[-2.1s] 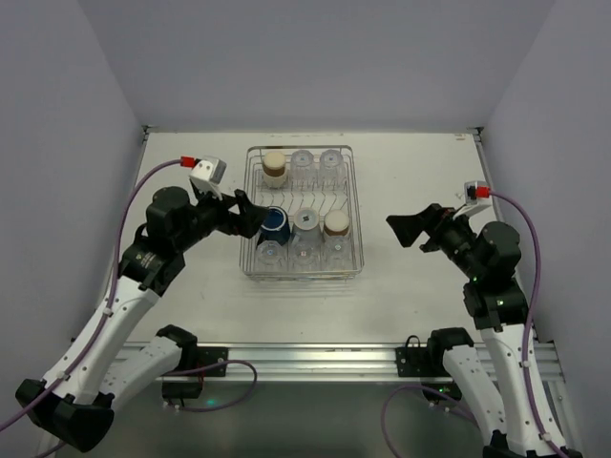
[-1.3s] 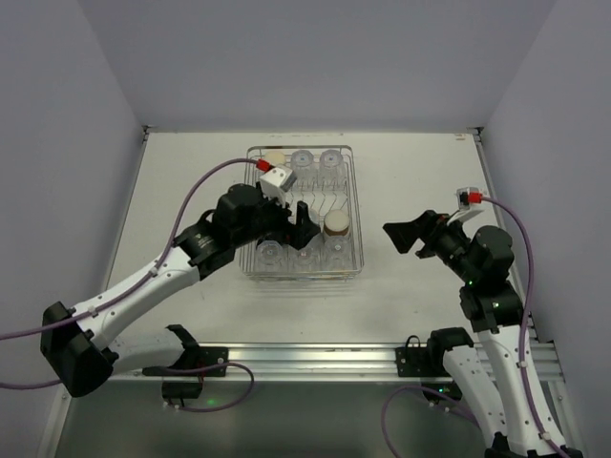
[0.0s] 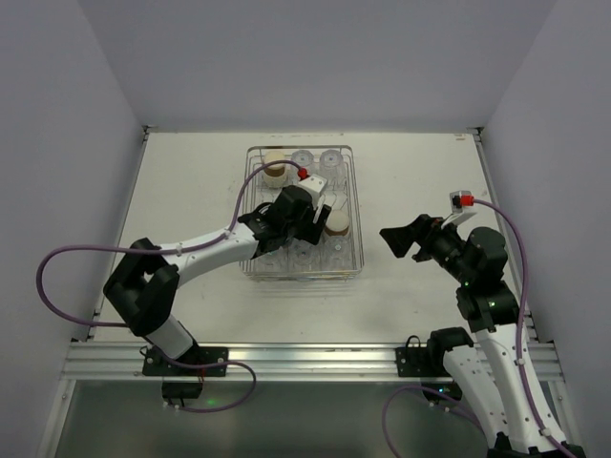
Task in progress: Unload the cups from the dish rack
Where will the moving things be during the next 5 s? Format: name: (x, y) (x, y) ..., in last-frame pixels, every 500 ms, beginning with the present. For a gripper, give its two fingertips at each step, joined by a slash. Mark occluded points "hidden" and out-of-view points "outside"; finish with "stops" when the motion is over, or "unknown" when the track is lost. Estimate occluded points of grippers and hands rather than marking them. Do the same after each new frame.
pale grey-blue mug: hidden hidden hidden (313, 200) (324, 192) (332, 198) (334, 205) (332, 209) (335, 201) (386, 181) (398, 189)
robot's left gripper: (297, 217)/(321, 229) (297, 215)/(318, 225) (296, 196)/(319, 205) (297, 180)/(321, 189) (307, 169)/(330, 178) (317, 173)/(338, 181) (311, 185)/(331, 191) (307, 180)/(329, 191) (281, 181)/(308, 193) (236, 210)/(272, 223) (238, 221)/(272, 234)
robot's right gripper: (382, 229)/(403, 229) (381, 230)/(402, 229) (364, 223)/(382, 223) (356, 207)/(367, 211) (340, 205)/(343, 211) (333, 205)/(331, 205) (330, 210)/(328, 210) (335, 215)/(335, 215) (338, 202)/(338, 202) (383, 164)/(384, 164) (384, 187)/(385, 187)

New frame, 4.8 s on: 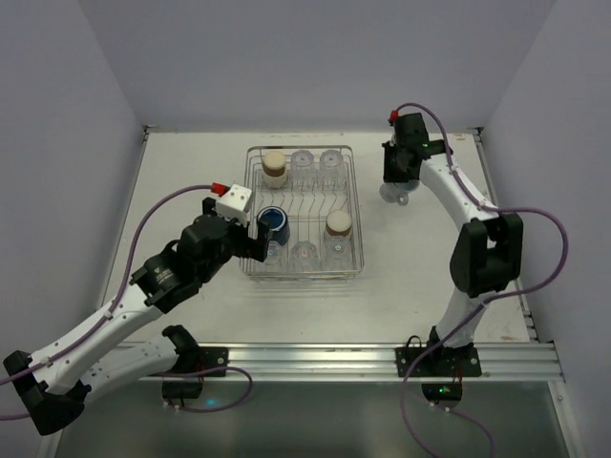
dark blue mug: (274, 226) (274, 226) (274, 226) (274, 226) (274, 226) (274, 223) (281, 206) (302, 199) (311, 205) (314, 206) (339, 203)
robot's left gripper: (236, 219)/(271, 232) (239, 221)/(273, 234) (249, 216)/(282, 228) (255, 216)/(288, 225) (255, 220)/(287, 227) (259, 220)/(287, 225) (259, 196)/(289, 200) (288, 194)/(311, 198) (298, 203)/(313, 203) (301, 201)/(313, 201) (270, 185)/(292, 194)
robot's right gripper: (387, 179)/(388, 179) (385, 184)/(386, 184) (378, 183)/(401, 181) (370, 179)/(401, 180) (361, 190)/(390, 188) (353, 193)/(379, 190) (332, 200)/(346, 196) (327, 205)/(332, 204) (316, 212)/(314, 211) (315, 213)/(315, 212) (339, 208)/(339, 208)

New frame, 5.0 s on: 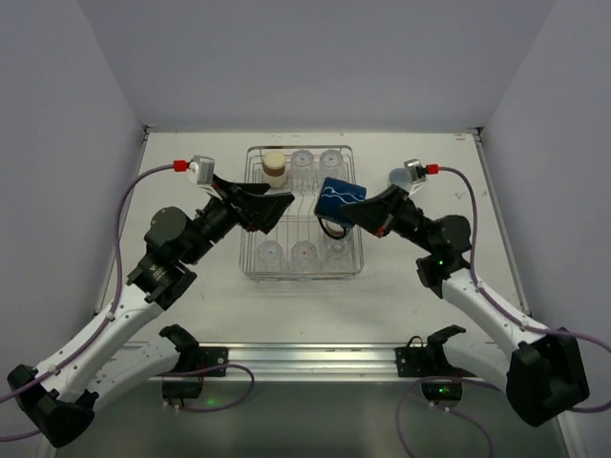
dark blue mug: (339, 203) (430, 162) (445, 183) (440, 194) stops
robot's left gripper: (270, 185)/(292, 194) (241, 210)/(273, 222) (243, 217)/(274, 232) (246, 220)/(277, 235) (247, 221)/(277, 235) (248, 208)/(281, 218) (267, 172)/(296, 177) (259, 160)/(286, 164) (263, 161)/(287, 167) (260, 154)/(282, 158) (255, 148)/(278, 148)
robot's right gripper: (339, 208)/(339, 208) (429, 149)/(431, 149) (432, 178)/(434, 178) (426, 191)/(427, 192) (422, 190)/(431, 192) (427, 179)/(443, 185) (383, 199)/(391, 200) (384, 201)/(391, 201) (375, 206)/(382, 205) (358, 209)/(366, 208) (327, 207)/(338, 204)

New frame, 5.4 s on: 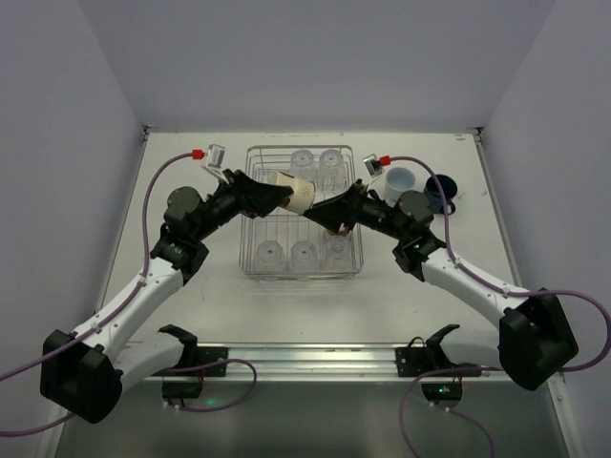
cream cup with brown band: (292, 192) (296, 194) (318, 200) (380, 219) (401, 233) stops
cream cup with brown band: (338, 227) (338, 227) (338, 227) (338, 227) (338, 227) (338, 227) (338, 227) (338, 227) (333, 221) (333, 201) (343, 203)
robot's left gripper: (280, 187)/(291, 189) (285, 193)/(292, 195) (267, 177)/(286, 184) (246, 194)/(275, 204) (252, 202)/(280, 213) (296, 228)/(322, 243) (317, 211)/(346, 225) (325, 212)/(352, 225) (326, 215)/(347, 225) (321, 180)/(344, 187) (334, 202)/(347, 207)
robot's right gripper: (305, 213)/(312, 207) (291, 207)/(292, 204) (302, 213)/(302, 212) (387, 213)/(389, 213) (392, 241)/(394, 241) (377, 231)/(399, 233) (381, 219)/(401, 222) (377, 218)/(396, 219) (374, 218)/(392, 219) (358, 221)/(368, 219) (350, 223)/(355, 218)

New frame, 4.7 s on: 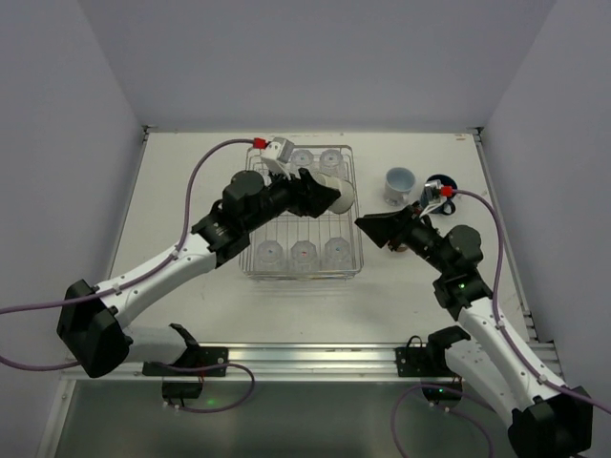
cream cup with brown band: (333, 192) (347, 208) (349, 210) (378, 190) (413, 211) (411, 214) (406, 227) (405, 228) (405, 228) hidden (405, 228)
robot's left gripper: (320, 187)/(339, 193) (336, 203)/(348, 208) (336, 206)/(345, 213) (291, 191)/(316, 204) (233, 209)/(268, 221) (233, 216)/(267, 230) stops
robot's right gripper: (357, 220)/(363, 217) (349, 224)/(352, 219) (347, 222)/(347, 222) (368, 194)/(369, 194) (401, 218)/(402, 218) (400, 216)/(401, 216) (395, 225)/(396, 225) (383, 218)/(402, 218) (342, 228)/(365, 220) (321, 256)/(345, 242) (325, 257)/(349, 243)

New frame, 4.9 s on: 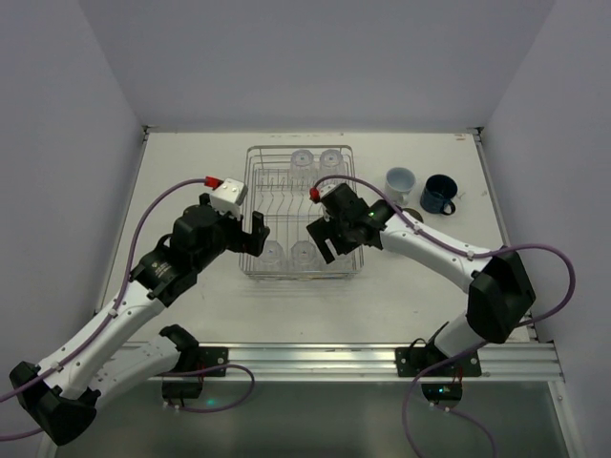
clear glass tumbler: (337, 254) (337, 254) (326, 224) (309, 221) (309, 215) (293, 211) (278, 193) (242, 188) (199, 186) (190, 201) (190, 207)
robot's left gripper: (235, 217)/(268, 229) (237, 217)/(269, 230) (258, 212)/(285, 227) (285, 218)/(302, 229) (292, 220)/(304, 229) (298, 226)/(298, 227) (289, 210)/(290, 211) (262, 167)/(263, 167) (200, 179)/(202, 179) (201, 201)/(203, 200) (195, 206)/(208, 203)
robot's right gripper: (325, 255)/(350, 241) (327, 254)/(347, 242) (322, 220)/(345, 212) (309, 223)/(324, 221) (314, 215)/(324, 214) (303, 212)/(306, 212) (298, 216)/(301, 220) (319, 219)/(331, 221) (323, 233)/(345, 227) (320, 244)/(344, 237) (311, 254)/(335, 244)

